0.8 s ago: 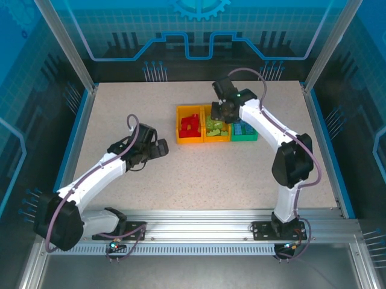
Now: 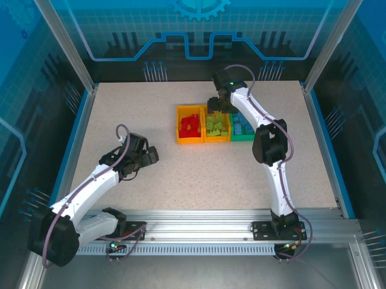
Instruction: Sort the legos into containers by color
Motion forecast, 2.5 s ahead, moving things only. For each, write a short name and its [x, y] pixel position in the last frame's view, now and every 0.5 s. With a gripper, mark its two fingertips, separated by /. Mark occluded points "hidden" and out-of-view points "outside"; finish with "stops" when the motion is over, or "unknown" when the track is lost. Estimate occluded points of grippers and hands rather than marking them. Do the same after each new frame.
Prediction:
robot's left gripper: [131, 161]/[152, 154] [125, 160]/[147, 155] [125, 146]/[147, 145] [128, 133]/[148, 134] [122, 136]/[142, 134] [122, 136]/[142, 134]
robot's right gripper: [213, 111]/[229, 111] [239, 112]/[262, 108] [249, 131]/[270, 127] [248, 140]/[268, 136] [248, 136]/[268, 133] [248, 136]/[268, 133]

